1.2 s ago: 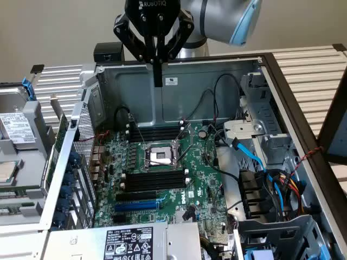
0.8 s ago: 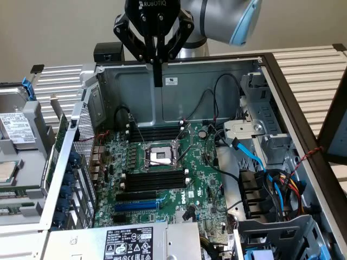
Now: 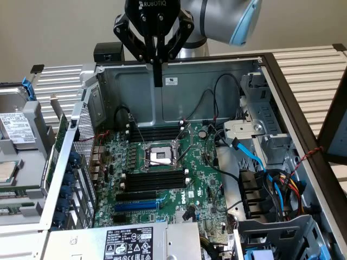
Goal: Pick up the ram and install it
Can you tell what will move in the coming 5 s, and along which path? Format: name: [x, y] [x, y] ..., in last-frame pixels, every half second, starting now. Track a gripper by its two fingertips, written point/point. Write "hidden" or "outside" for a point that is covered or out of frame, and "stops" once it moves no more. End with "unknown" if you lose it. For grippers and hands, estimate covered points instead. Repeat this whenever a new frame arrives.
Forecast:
black two-finger gripper: [156, 87]/[160, 87] [147, 87]/[152, 87] [139, 88]/[144, 88] [130, 88]/[135, 88] [119, 89]/[124, 89] [106, 90]/[111, 89] [94, 90]/[99, 90] [81, 91]/[87, 91] [68, 92]/[74, 92] [56, 93]/[62, 92] [43, 94]/[50, 94]

